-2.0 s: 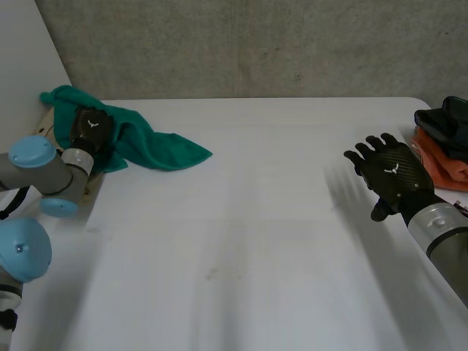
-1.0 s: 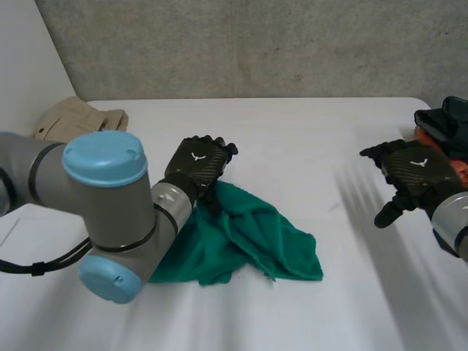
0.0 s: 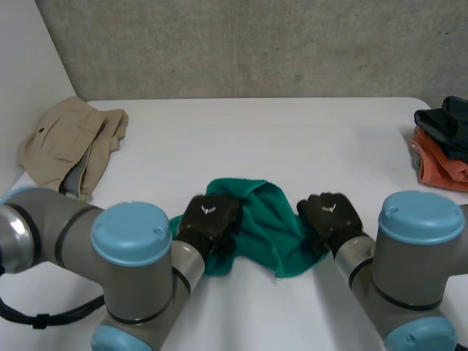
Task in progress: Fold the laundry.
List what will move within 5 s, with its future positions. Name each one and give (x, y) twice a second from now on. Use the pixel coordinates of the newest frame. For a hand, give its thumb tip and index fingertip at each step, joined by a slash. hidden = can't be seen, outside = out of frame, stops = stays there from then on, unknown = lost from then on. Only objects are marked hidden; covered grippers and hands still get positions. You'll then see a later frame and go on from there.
green towel: (247, 228) (267, 167) (256, 40) (241, 173) (245, 195) (238, 197) (238, 197) (240, 192) (243, 187) (243, 155) (234, 18)
left robot hand: (225, 254)/(239, 216) (152, 154)/(167, 128) (135, 13)/(146, 2) (150, 188)/(159, 163) (137, 215)/(152, 175) (143, 266)/(153, 236) (132, 252)/(141, 216) (118, 229)/(128, 198) (103, 205)/(115, 181) (92, 158)/(103, 140) (94, 18)/(101, 4)
right robot hand: (314, 249)/(301, 210) (391, 134)/(370, 99) (374, 35)/(368, 7) (329, 201)/(312, 170) (342, 235)/(325, 174) (351, 260)/(331, 216) (331, 253)/(318, 230) (357, 216)/(342, 191) (384, 179)/(367, 152) (406, 150)/(386, 121) outside

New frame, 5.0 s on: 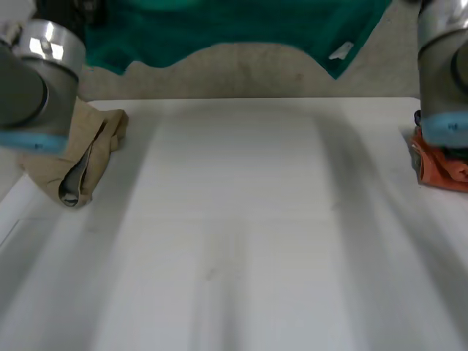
green towel: (234, 18) (237, 189) (235, 189) (235, 190) (242, 225) (249, 220) (249, 205) (247, 204) (247, 204) (251, 204) (257, 205)
left robot hand: (94, 18)/(101, 4) (136, 218)/(159, 186) (110, 262)/(121, 221) (107, 247)/(116, 214) (89, 289)/(111, 257) (115, 228)/(133, 203) (144, 156)/(159, 122) (137, 186)/(157, 131) (128, 206)/(147, 150) (123, 192)/(134, 138) (122, 190)/(130, 136)
right robot hand: outside (360, 219)/(343, 186) (374, 224)/(356, 190) (374, 230)/(356, 195) (412, 268)/(380, 234) (400, 229)/(376, 201) (382, 158)/(369, 116) (385, 198)/(367, 148) (388, 237)/(373, 201) (399, 235)/(386, 208) (411, 237)/(397, 209)

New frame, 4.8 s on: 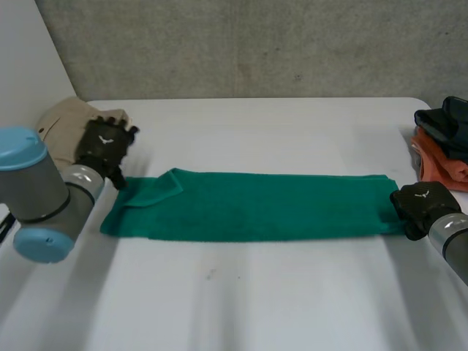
green towel: (257, 206) (256, 203) (282, 207) (259, 211) (254, 215) (254, 219) (247, 223) (247, 227) (243, 225) (235, 219) (235, 195)
left robot hand: (123, 186)/(137, 130) (121, 195)/(121, 145) (104, 190)/(116, 132) (116, 186)/(130, 119) (172, 194)/(192, 125) (203, 196)/(226, 128) (183, 202)/(198, 133) (207, 244)/(214, 180) (227, 240)/(245, 174) (244, 206)/(287, 132) (249, 178)/(312, 99)
right robot hand: (411, 236)/(396, 207) (411, 239)/(397, 212) (448, 234)/(431, 205) (269, 204)/(256, 186) (263, 220)/(250, 200) (287, 245)/(268, 219) (237, 240)/(216, 211) (273, 246)/(252, 199) (277, 246)/(257, 198) (260, 242)/(243, 205) (260, 199)/(239, 165)

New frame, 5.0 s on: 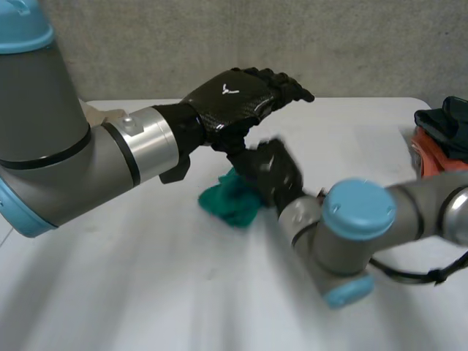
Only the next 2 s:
green towel: (235, 195) (461, 48) (462, 111) (461, 115) hidden
left robot hand: (249, 178)/(312, 99) (255, 145)/(310, 50) (257, 155)/(314, 63) (274, 144)/(338, 37) (54, 112)/(57, 45)
right robot hand: (260, 199)/(239, 165) outside outside outside (388, 124)/(369, 45)

